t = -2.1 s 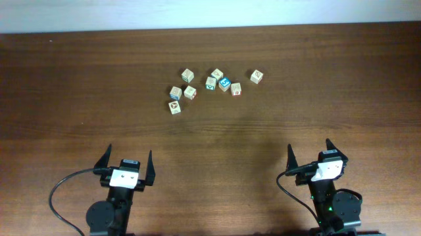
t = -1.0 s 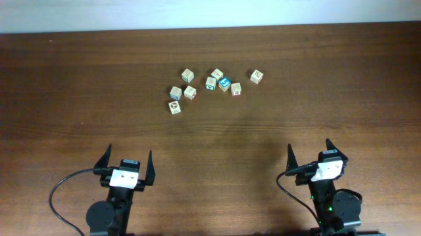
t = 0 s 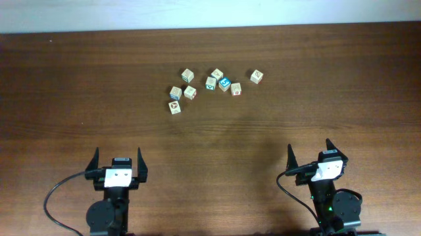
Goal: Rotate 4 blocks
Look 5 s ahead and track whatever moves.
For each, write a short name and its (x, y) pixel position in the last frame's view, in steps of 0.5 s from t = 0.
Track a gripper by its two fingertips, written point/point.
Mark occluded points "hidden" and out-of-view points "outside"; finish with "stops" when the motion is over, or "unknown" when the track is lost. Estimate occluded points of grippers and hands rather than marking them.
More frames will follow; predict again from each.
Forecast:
wooden block with red markings: (236, 89) (236, 89) (236, 89) (236, 89) (236, 89) hidden hidden (242, 130) (242, 130) (242, 130) hidden
robot's left gripper: (99, 149)/(137, 149) (109, 129)/(147, 136) (126, 91)/(159, 102) (133, 91)/(162, 99) (109, 80)/(143, 76) stops
robot's right gripper: (290, 145)/(324, 139) (288, 145)/(323, 135) (289, 123)/(326, 112) (258, 108)/(279, 103) (225, 82)/(247, 81) (231, 88)/(239, 87) (236, 123)/(242, 123) (215, 74)/(232, 74) (220, 83)/(230, 80) (226, 103)/(232, 102) (229, 135)/(235, 134)

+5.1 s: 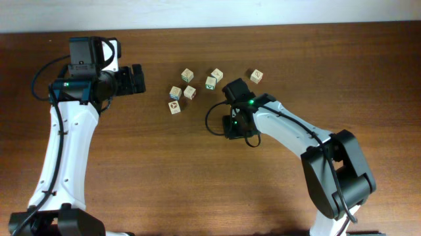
wooden block with green markings: (210, 83) hidden hidden hidden (222, 128) (224, 133) (227, 137) (228, 138) (234, 134) stops
wooden number 2 block: (257, 77) (257, 77) (257, 77) (257, 77) (257, 77) hidden hidden hidden (224, 130) hidden hidden
robot's right gripper: (231, 133)/(237, 132) (224, 115)/(238, 114) (201, 83)/(215, 82) (215, 91)/(223, 90) (216, 127)/(225, 126) (220, 100)/(236, 101) (247, 69)/(260, 74) (215, 92)/(222, 91) (217, 140)/(224, 138) (215, 131)/(222, 121) (202, 116)/(208, 116)

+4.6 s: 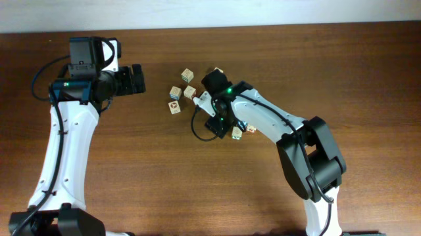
wooden block with red markings: (251, 127) hidden (252, 125) (257, 127) (268, 127) (268, 133) (266, 136) (266, 140) (265, 141) (245, 135) hidden
blue number 5 block: (241, 125) hidden (243, 123) (247, 125) (259, 127) (258, 132) (255, 137) (255, 138) (255, 138) (235, 132) hidden
wooden block with green markings: (237, 133) (237, 133) (242, 134) (245, 134) (245, 134) (245, 134) (245, 134) (245, 134) (245, 134) (226, 130) (221, 129)
wooden number 2 block: hidden (224, 130) (231, 132) (236, 133) (236, 133) (236, 133) (236, 133) (236, 133) (236, 133) (216, 129) (211, 128)
robot's right gripper: (215, 132)/(225, 117) (208, 119)/(212, 119) (226, 125)/(230, 124) (233, 119)/(235, 119) (252, 112)/(253, 112) (261, 127)/(268, 127) (254, 126)/(261, 126) (264, 133)/(265, 133) (276, 145)/(276, 145) (245, 127)/(245, 127) (230, 144)/(238, 145)

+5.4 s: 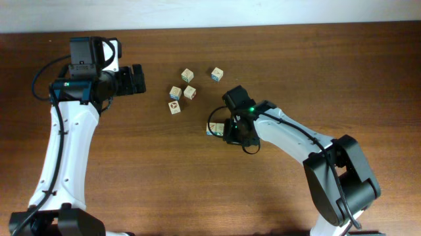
wooden block with red markings: hidden hidden (240, 130) (237, 130) (238, 130) (239, 130) (239, 130) (230, 125) (221, 120) (213, 116) (206, 114)
blue number 5 block: hidden (230, 129) (231, 129) (228, 129) (229, 129) (230, 130) (230, 130) (221, 126) (211, 122) (208, 120) (204, 119)
wooden block with green markings: (220, 129) (220, 129) (221, 129) (218, 129) (219, 129) (220, 130) (220, 130) (212, 127) (204, 124) stops
wooden number 2 block: (211, 128) (211, 128) (211, 128) (209, 128) (209, 129) (210, 129) (210, 129) (203, 127) (197, 126) (199, 126) (201, 127)
robot's left gripper: (109, 81)/(143, 76) (109, 81)/(143, 76) (141, 84)/(155, 82) (193, 125)/(193, 125) (204, 126)/(204, 126) (206, 127)/(206, 127) (207, 127)/(207, 127) (201, 126)/(201, 126) (193, 125)/(193, 125) (190, 125)/(190, 125) (198, 127)/(198, 127)
robot's right gripper: (230, 139)/(236, 140) (237, 134)/(243, 135) (250, 128)/(251, 128) (244, 128)/(245, 128) (244, 128)/(245, 128) (249, 129)/(249, 129) (245, 132)/(245, 132) (239, 128)/(239, 128) (226, 120)/(226, 120) (218, 117)/(218, 117) (209, 114)/(209, 114)

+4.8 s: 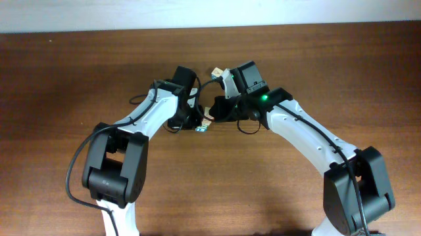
wooden block with red markings: (209, 113) (202, 116) stops
robot's left gripper: (197, 127)/(197, 127) (193, 122)/(193, 122) (173, 113)/(173, 113) (170, 113)/(170, 113) (163, 106)/(163, 106) (95, 84)/(134, 75) (92, 85)/(131, 75) stops
robot's right gripper: (210, 114)/(210, 114) (203, 118)/(203, 118) (198, 114)/(201, 114) (196, 115)/(201, 115) (195, 110)/(208, 108) (262, 132)/(299, 124) (279, 149)/(318, 138) (291, 129)/(329, 118) (288, 141)/(323, 134) (290, 144)/(324, 140) (290, 144)/(324, 140)

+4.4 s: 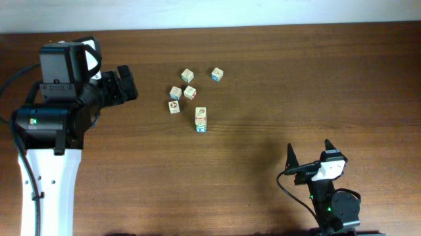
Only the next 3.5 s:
robot's left gripper: (91, 85)/(131, 75) (92, 85)/(131, 75) (91, 85)/(131, 75) (82, 103)/(126, 102) (108, 143)/(146, 147) (112, 147)/(149, 150) stops

